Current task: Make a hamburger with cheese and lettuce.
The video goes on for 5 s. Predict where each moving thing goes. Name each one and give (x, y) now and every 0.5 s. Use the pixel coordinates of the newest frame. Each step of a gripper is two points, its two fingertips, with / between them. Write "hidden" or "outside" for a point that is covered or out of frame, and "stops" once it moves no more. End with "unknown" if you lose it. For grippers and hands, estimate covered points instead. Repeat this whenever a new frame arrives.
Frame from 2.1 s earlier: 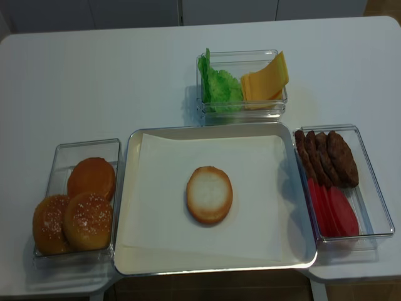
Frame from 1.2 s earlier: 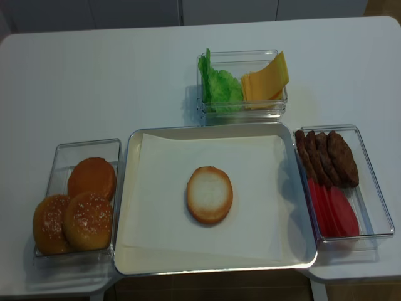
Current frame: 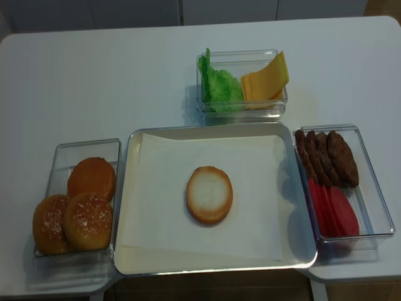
green lettuce leaf: (207, 78) (207, 78) (207, 78) (207, 78) (207, 78) (207, 78) (207, 78) (208, 79) (210, 73) (211, 65) (219, 36)
black robot gripper: outside (372, 83)/(376, 65) (292, 34)/(296, 19) (229, 26)/(233, 10) (204, 40)/(211, 22) (203, 50)/(209, 33) (203, 56)/(208, 40) (204, 62)/(208, 51) (206, 57)/(208, 50) (207, 49)/(209, 42) outside

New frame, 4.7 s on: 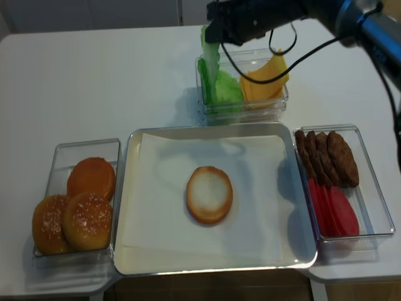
green lettuce leaf: (211, 58) (226, 19) (247, 71) (246, 112) (243, 145) (237, 154) (229, 164) (224, 175) (220, 183) (216, 187) (212, 190)
black robot gripper: (206, 41)/(209, 33) outside (242, 43)/(245, 30) (234, 88)/(236, 77) (226, 125)/(227, 115) (218, 134)/(219, 124) (208, 140)/(209, 131) (197, 146)/(199, 137) (200, 152)/(200, 139) (214, 155)/(210, 132) (228, 157)/(221, 126)

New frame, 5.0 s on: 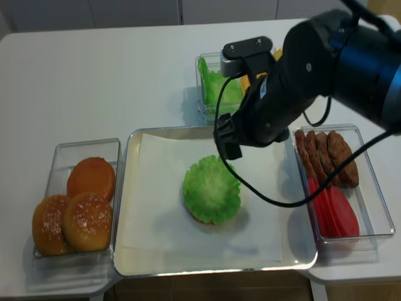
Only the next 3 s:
black robot gripper: (229, 157)/(222, 125) (302, 127)/(302, 91) (346, 108)/(350, 70) outside outside outside outside

